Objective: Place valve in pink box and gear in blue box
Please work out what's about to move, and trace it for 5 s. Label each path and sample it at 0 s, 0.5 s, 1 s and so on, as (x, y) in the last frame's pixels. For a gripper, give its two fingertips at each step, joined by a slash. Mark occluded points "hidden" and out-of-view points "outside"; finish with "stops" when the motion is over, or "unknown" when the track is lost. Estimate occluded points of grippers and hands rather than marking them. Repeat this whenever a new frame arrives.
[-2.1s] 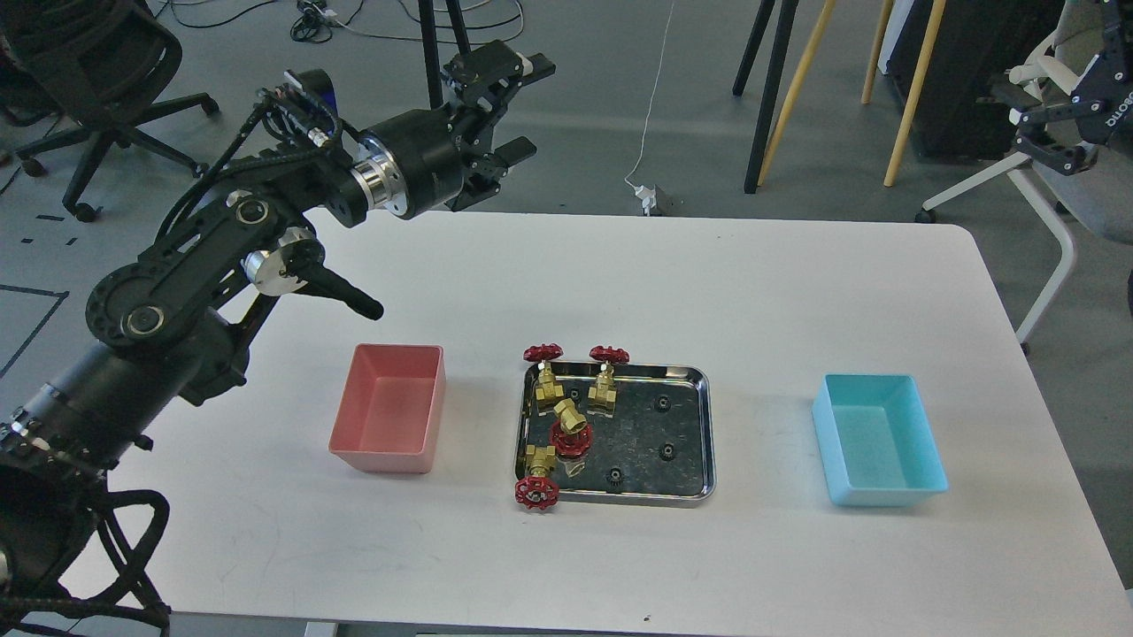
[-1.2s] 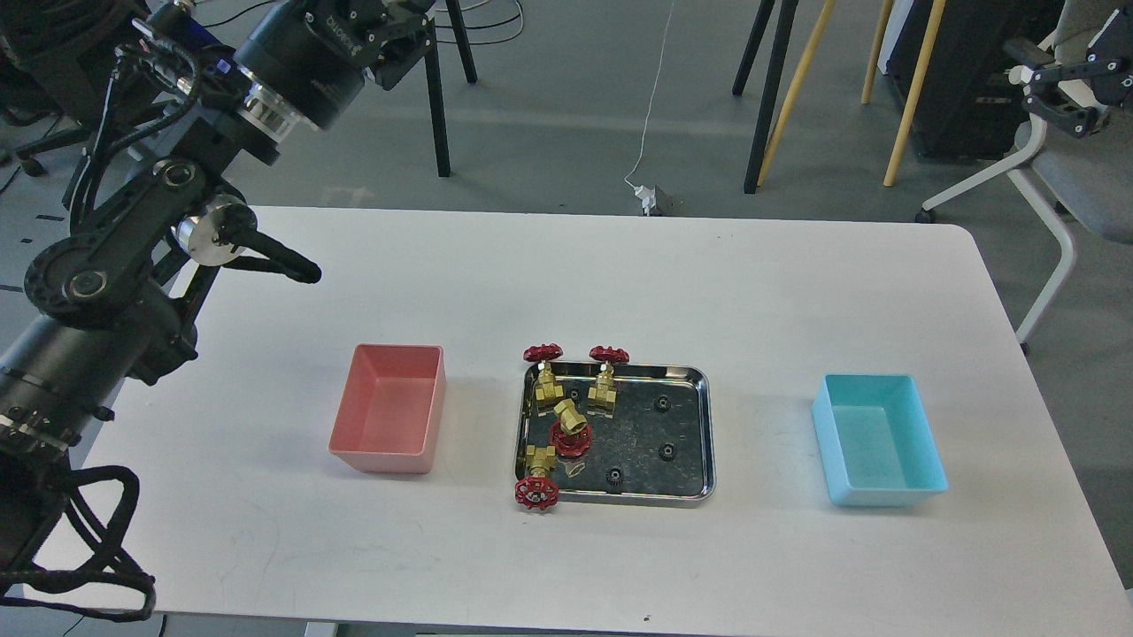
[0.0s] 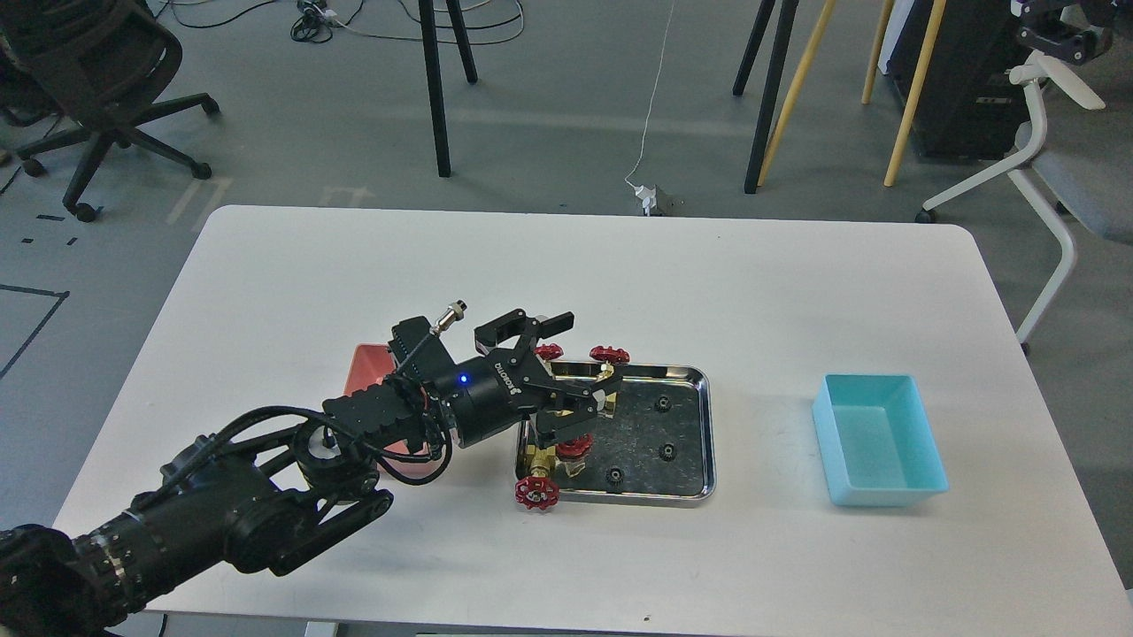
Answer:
brass valve with red handwheel: (570, 428) (570, 428) (571, 428) (573, 428) (549, 397) (457, 338) (392, 356) (379, 390) (397, 418) stops
robot's left gripper: (610, 380)/(564, 327) (611, 424)/(567, 373) (597, 423)/(563, 384) (589, 425)/(580, 414) (577, 392)/(572, 386) (446, 320)/(439, 315) (380, 350)/(373, 346) (399, 387)/(356, 363) (375, 247)/(320, 237) outside outside
robot's right gripper: outside outside outside outside outside outside outside/(937, 0) outside/(925, 2) outside/(928, 0) (700, 151)/(744, 190) (623, 406)/(674, 370)

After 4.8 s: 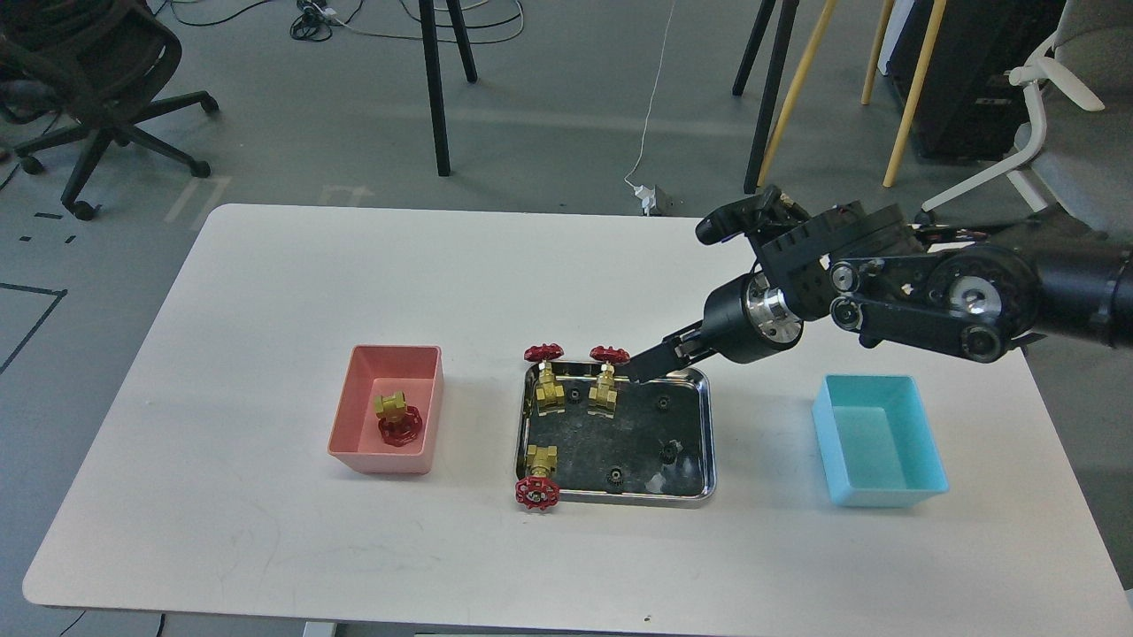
small black gear: (667, 451) (667, 451) (662, 463) (657, 474) (650, 473) (646, 476) (648, 476) (653, 475) (652, 469) (591, 417) (772, 380)
robot's right gripper: (627, 362)/(682, 339) (627, 452)/(672, 408) (650, 467)/(692, 429) (653, 460)/(682, 433) (655, 444)/(681, 419) (649, 449)/(676, 423) (651, 456)/(677, 429) (659, 452)/(667, 443) (661, 440)/(665, 436) (588, 408)/(592, 404) (771, 374)/(776, 372)

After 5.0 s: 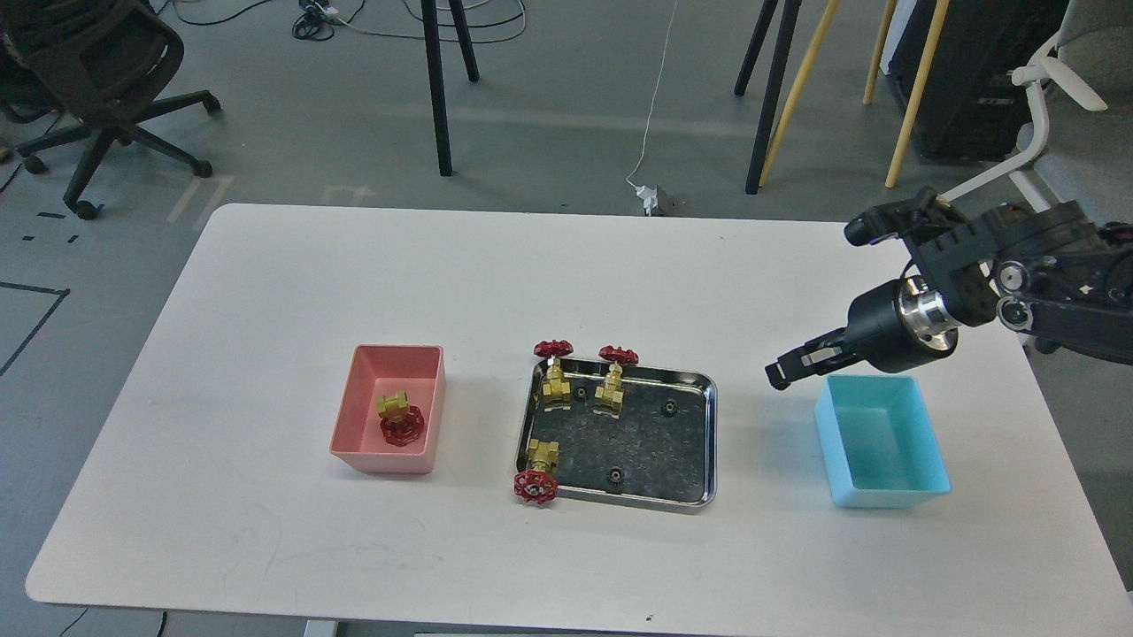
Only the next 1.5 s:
small black gear: (777, 379) (806, 415) (836, 451) hidden
robot's right gripper: (775, 373)/(781, 372) (871, 416)/(881, 416) (851, 408)/(900, 408) (818, 91)/(850, 133)

